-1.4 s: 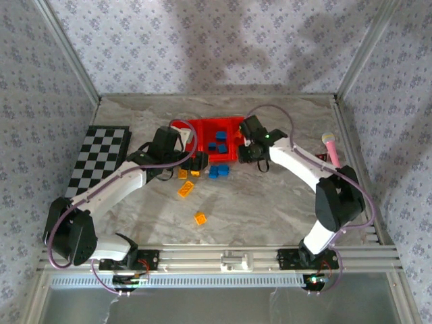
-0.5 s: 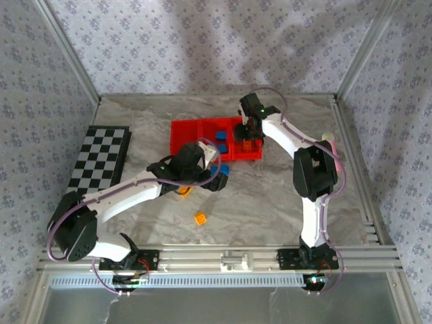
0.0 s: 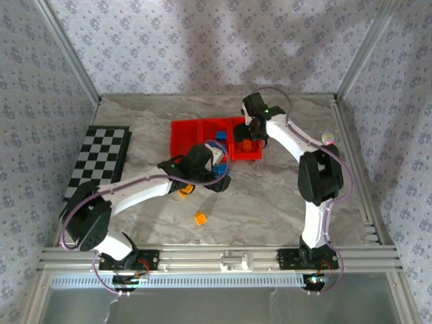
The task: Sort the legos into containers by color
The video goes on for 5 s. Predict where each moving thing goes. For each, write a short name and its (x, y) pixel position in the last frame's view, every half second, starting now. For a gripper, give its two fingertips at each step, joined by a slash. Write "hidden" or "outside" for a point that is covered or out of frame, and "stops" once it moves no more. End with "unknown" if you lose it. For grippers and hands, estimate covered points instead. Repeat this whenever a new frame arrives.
robot's left gripper: (205, 170)/(226, 180) (214, 164)/(233, 172) (216, 168)/(233, 174) (218, 165)/(232, 168) (221, 165)/(233, 168) (223, 168)/(236, 172) (223, 168)/(236, 172) (225, 168)/(234, 171) (222, 165)/(230, 168) (209, 138)/(217, 140) (211, 117)/(219, 119)
robot's right gripper: (239, 138)/(255, 136) (259, 143)/(277, 145) (268, 151)/(286, 154) (269, 151)/(287, 155) (270, 153)/(288, 157) stops

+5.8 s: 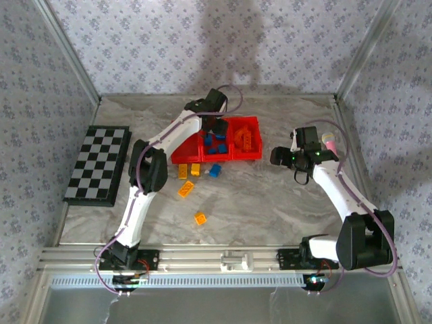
blue lego brick: (215, 171) (215, 171) (215, 171) (214, 171) (214, 171) (214, 172) (218, 160) hidden (219, 133) stops
robot's left gripper: (207, 127)/(221, 130) (196, 138)/(218, 143) (208, 163)/(227, 171) (207, 168)/(222, 174) (210, 168)/(219, 171) (212, 169)/(218, 171) (216, 157)/(222, 159) (213, 123)/(219, 125) (215, 128)/(221, 130) (212, 130)/(222, 133) (197, 135)/(219, 142)

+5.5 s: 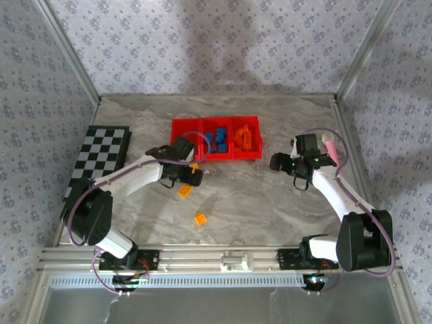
long yellow lego brick: (186, 189) (186, 189) (185, 189) (186, 186) (192, 166) (193, 141) (194, 143) stops
robot's left gripper: (174, 174)/(195, 179) (178, 186)/(196, 191) (181, 188)/(194, 191) (183, 187)/(190, 189) (190, 159)/(197, 160) (188, 137)/(195, 138) (183, 135)/(195, 136) (175, 145)/(190, 146) (169, 169)/(185, 168) (173, 169)/(188, 168) (175, 167)/(187, 166)

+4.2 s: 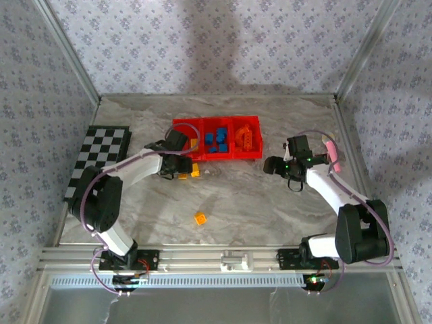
long yellow lego brick: (182, 171) (182, 171) (182, 171) (181, 172) (179, 173) (184, 154) (188, 137) (185, 143) (182, 142) hidden hidden
robot's left gripper: (170, 169)/(186, 168) (174, 168)/(188, 167) (173, 167)/(185, 166) (174, 170)/(185, 169) (176, 170)/(183, 169) (179, 141)/(187, 141) (185, 133)/(192, 132) (180, 132)/(189, 132) (179, 139)/(192, 139) (175, 154)/(194, 155) (181, 168)/(202, 169)

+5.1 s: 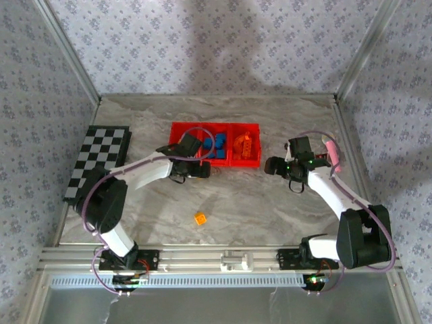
small yellow lego brick: (198, 171) (198, 172) (197, 172) (192, 168) (184, 151) (185, 136) (190, 140) hidden (188, 136) stops
robot's left gripper: (182, 170)/(204, 171) (186, 173)/(203, 173) (190, 170)/(201, 170) (189, 169)/(196, 169) (175, 142)/(182, 142) (181, 133)/(188, 133) (180, 135)/(192, 135) (177, 137)/(196, 138) (173, 190)/(194, 187) (180, 214)/(199, 206) (190, 215)/(207, 207)

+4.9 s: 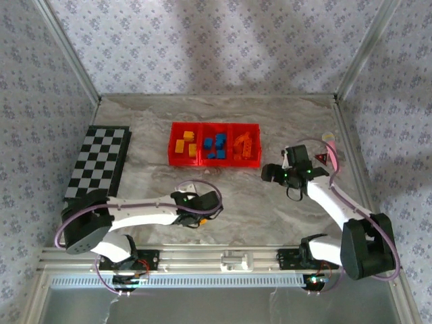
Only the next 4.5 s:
small yellow lego brick: (200, 218) hidden hidden hidden (180, 160) hidden (183, 140) (186, 142) stops
robot's left gripper: (190, 214)/(208, 206) (190, 218)/(205, 211) (191, 217)/(198, 214) (192, 213)/(199, 210) (175, 158)/(182, 156) (176, 137)/(182, 136) (177, 139)/(186, 139) (171, 139)/(189, 138) (150, 145)/(174, 144) (121, 159)/(147, 157)
robot's right gripper: (265, 174)/(283, 178) (267, 176)/(285, 181) (268, 177)/(285, 182) (269, 176)/(286, 181) (270, 176)/(287, 181) (273, 178)/(291, 184) (275, 178)/(293, 184) (276, 175)/(294, 182) (278, 164)/(300, 170) (281, 167)/(305, 166)

